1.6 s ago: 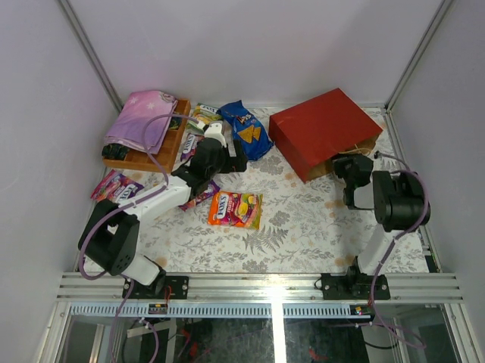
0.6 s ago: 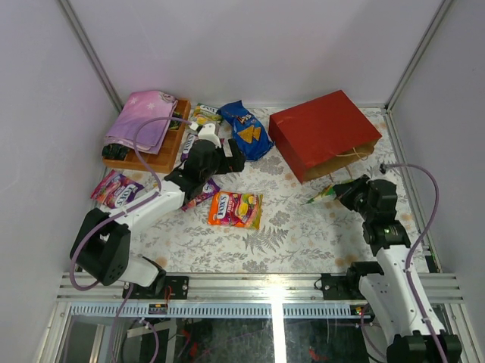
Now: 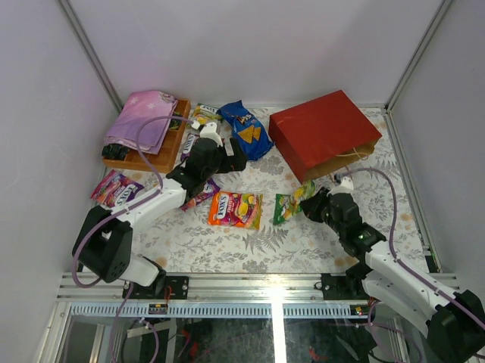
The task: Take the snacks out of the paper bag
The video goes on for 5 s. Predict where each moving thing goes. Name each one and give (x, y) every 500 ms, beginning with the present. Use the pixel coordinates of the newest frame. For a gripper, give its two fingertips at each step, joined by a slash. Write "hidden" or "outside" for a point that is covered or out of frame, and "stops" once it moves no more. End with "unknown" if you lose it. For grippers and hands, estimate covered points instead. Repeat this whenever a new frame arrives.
red paper bag: (324, 135) (325, 135) (326, 135) (326, 135) (326, 133) (326, 133) (325, 133) (325, 134) (325, 133) (323, 132) (317, 128)
left gripper: (224, 140)/(234, 138) (244, 136)/(255, 134) (265, 132)/(276, 131) (277, 127)/(288, 125) (273, 119)/(285, 116) (270, 114)/(281, 110) (265, 114)/(276, 110) (261, 113)/(272, 110) (256, 114)/(267, 111) (249, 113)/(260, 109) (240, 111)/(251, 108)
right gripper: (299, 205)/(301, 201) (306, 196)/(310, 191) (312, 187)/(319, 181) (317, 179)/(324, 172) (318, 174)/(323, 163) (319, 171)/(321, 159) (318, 172)/(320, 163) (317, 169)/(319, 161) (319, 163)/(323, 154) (321, 155)/(325, 147) (315, 154)/(317, 150)

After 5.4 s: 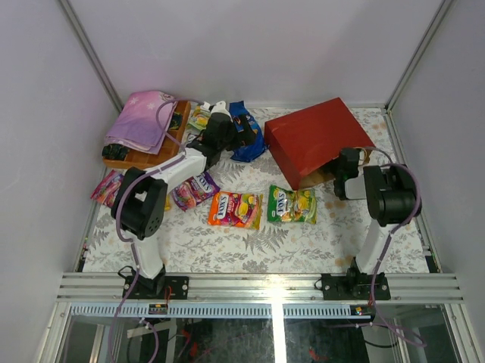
red paper bag: (318, 142) (318, 146) (319, 150) (318, 149) (318, 149) (318, 149) (318, 150) (318, 150) (318, 150) (322, 143) (329, 129)
teal Fox's candy packet: hidden hidden (308, 199) (271, 204) (218, 176) (232, 164) (246, 171) stops
left gripper: (233, 118)/(243, 114) (230, 120)/(240, 116) (227, 121)/(237, 116) (198, 114)/(208, 107) (158, 116)/(166, 107) (163, 117)/(172, 110) (179, 117)/(189, 113) (203, 120)/(213, 114) (204, 120)/(214, 114) (201, 119)/(212, 113) (201, 118)/(211, 112)
right gripper: (323, 168)/(325, 164) (324, 184)/(326, 181) (326, 195)/(327, 192) (287, 196)/(288, 193) (230, 162)/(231, 159) (256, 146)/(265, 145) (288, 152)/(305, 154) (317, 194)/(330, 192) (317, 189)/(324, 187) (326, 158)/(329, 157) (342, 107)/(345, 107)

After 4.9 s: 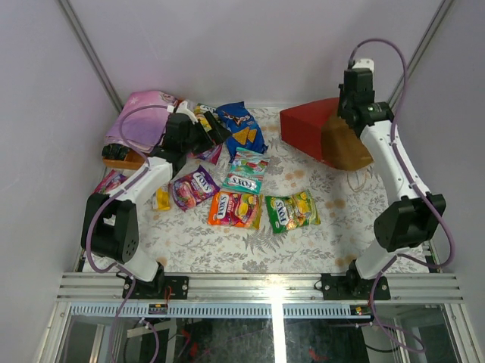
red paper bag: (328, 133) (329, 125) (317, 149) (317, 149) (318, 149) (321, 146) (326, 140) (334, 126) (335, 112) stops
left gripper: (197, 118)/(208, 112) (216, 118)/(226, 114) (221, 120)/(232, 116) (227, 138)/(239, 135) (244, 149)/(256, 146) (258, 148)/(270, 147) (270, 139)/(281, 139) (267, 126)/(278, 126) (236, 109)/(248, 106) (185, 139)/(195, 133) (161, 151)/(171, 144)
right gripper: (340, 113)/(343, 113) (336, 90)/(341, 89) (307, 106)/(319, 104) (357, 120)/(380, 125) (356, 167)/(373, 177) (343, 191)/(358, 202) (323, 198)/(336, 205) (313, 177)/(326, 184) (304, 152)/(318, 159) (314, 177)/(328, 185) (319, 190)/(334, 199)

